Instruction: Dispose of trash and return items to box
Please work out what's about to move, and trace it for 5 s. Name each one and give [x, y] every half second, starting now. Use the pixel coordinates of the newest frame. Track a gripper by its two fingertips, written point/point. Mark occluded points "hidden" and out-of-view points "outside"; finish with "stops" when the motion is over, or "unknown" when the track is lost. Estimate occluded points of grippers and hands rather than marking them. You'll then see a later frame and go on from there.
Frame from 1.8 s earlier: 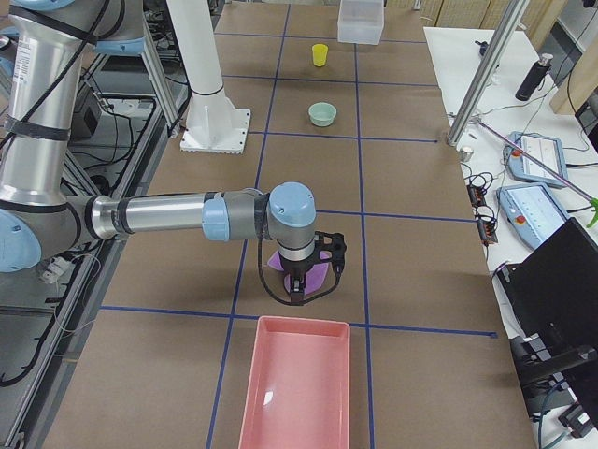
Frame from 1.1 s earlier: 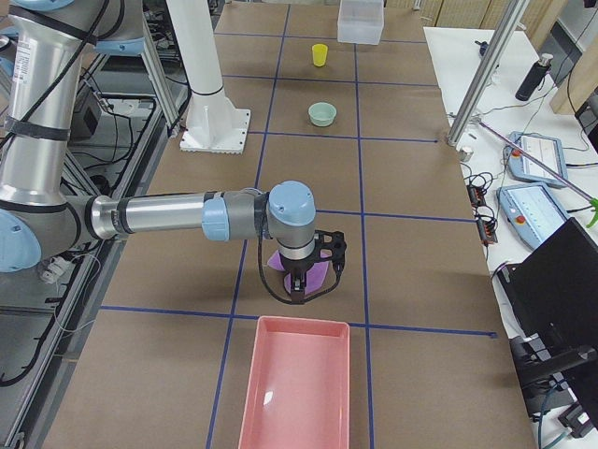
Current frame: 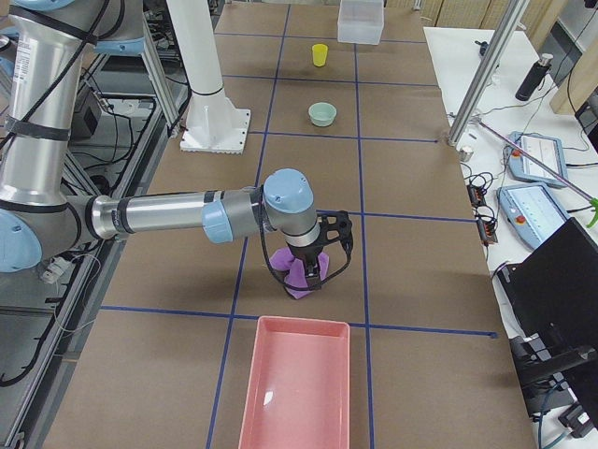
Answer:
yellow cup: [320, 54] [320, 54] [320, 54] [320, 54] [320, 54] [321, 53] [334, 34] [347, 16] [356, 8] [356, 17] [356, 24]
robot's left gripper: outside [338, 3]/[334, 8] [330, 29]/[327, 36] [325, 40]/[322, 46] [323, 47]/[320, 51] [321, 50]/[321, 50] [326, 37]/[326, 37] [343, 10]/[343, 10] outside/[361, 0] [359, 11]/[359, 11] [356, 22]/[356, 22]

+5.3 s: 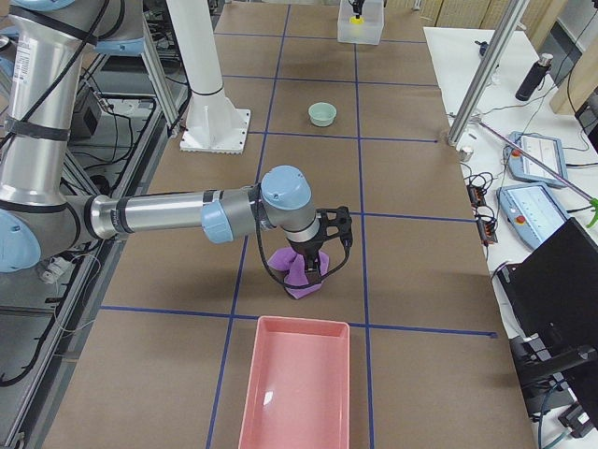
mint green bowl: [322, 114] [322, 114] [322, 114] [322, 114] [321, 113] [326, 105] [333, 97] [341, 82] [354, 42] [358, 20] [361, 3]
robot's left gripper: [358, 20]/[357, 23] outside/[364, 8] [351, 21]/[351, 28] [324, 72]/[324, 81] [313, 99]/[313, 110] [314, 109]/[314, 114] [317, 109]/[317, 109] [340, 81]/[341, 81] [355, 38]/[355, 38] [364, 8]/[364, 9] [361, 1]/[361, 2]

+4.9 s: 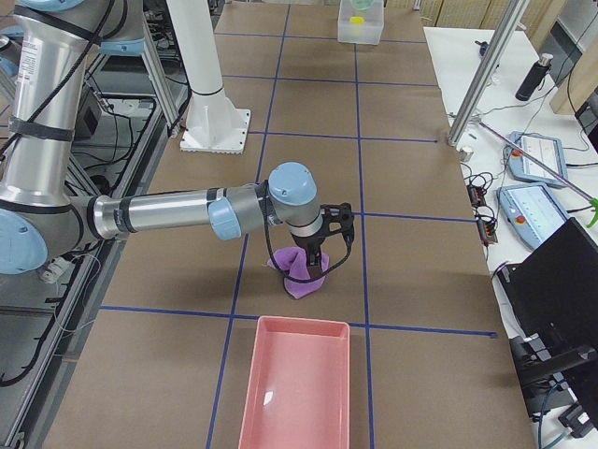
mint green bowl: [362, 2] [361, 7] [360, 12] [360, 16] stops
robot's left gripper: [362, 1]/[362, 1] [361, 1]/[361, 1] [360, 6]/[360, 6] [361, 7]/[359, 12] outside/[363, 7] outside outside stops
robot's right gripper: [317, 242]/[319, 273] [318, 241]/[320, 272] [318, 241]/[322, 272] [318, 241]/[322, 272] [318, 241]/[322, 272] [318, 240]/[321, 271] [321, 217]/[320, 245] [322, 222]/[321, 247] [322, 235]/[320, 259] [306, 242]/[304, 264] [300, 245]/[298, 261]

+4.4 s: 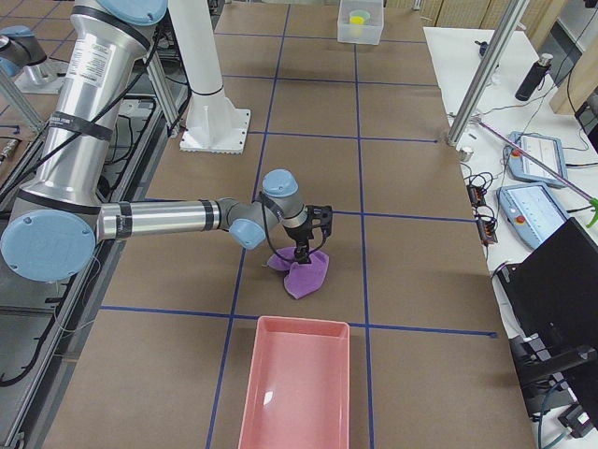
purple cloth: [302, 269] [302, 269] [302, 269] [302, 269] [304, 262] [306, 254] [305, 260] [296, 301] [293, 337] [301, 364] [306, 377]
robot's right gripper: [311, 241]/[309, 263] [299, 243]/[297, 262] [304, 247]/[303, 262] [306, 252]/[305, 264] [304, 254]/[304, 255] [307, 240]/[307, 241] [317, 238]/[317, 239] [316, 265]/[316, 266] [308, 332]/[308, 333] [317, 362]/[317, 364] [324, 340]/[325, 359]

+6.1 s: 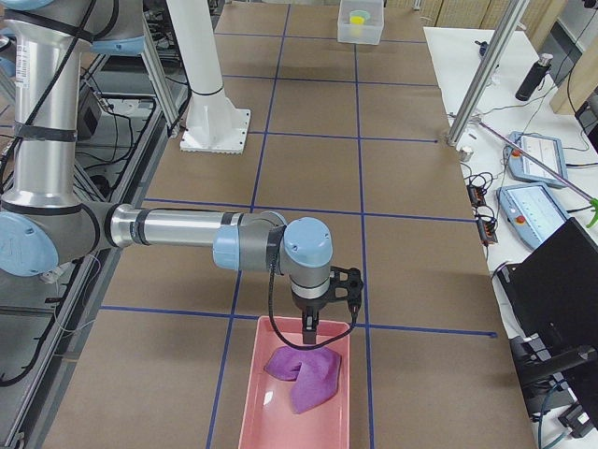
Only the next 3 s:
robot's right gripper: [313, 302]/[311, 337] [304, 304]/[303, 338] [303, 297]/[303, 332] [304, 292]/[303, 327] stops

